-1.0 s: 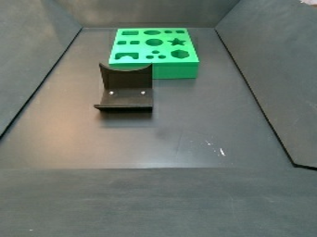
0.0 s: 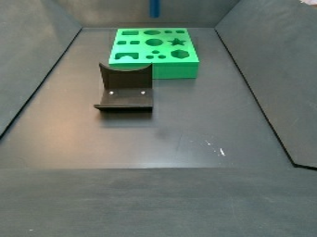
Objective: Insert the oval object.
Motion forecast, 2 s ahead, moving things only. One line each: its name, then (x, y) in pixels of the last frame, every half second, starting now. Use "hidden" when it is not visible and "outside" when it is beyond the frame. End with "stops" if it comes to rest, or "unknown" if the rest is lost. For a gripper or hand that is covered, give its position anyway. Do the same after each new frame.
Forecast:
blue oval peg: (155, 6) (153, 7) (153, 9) (153, 11) (153, 14)

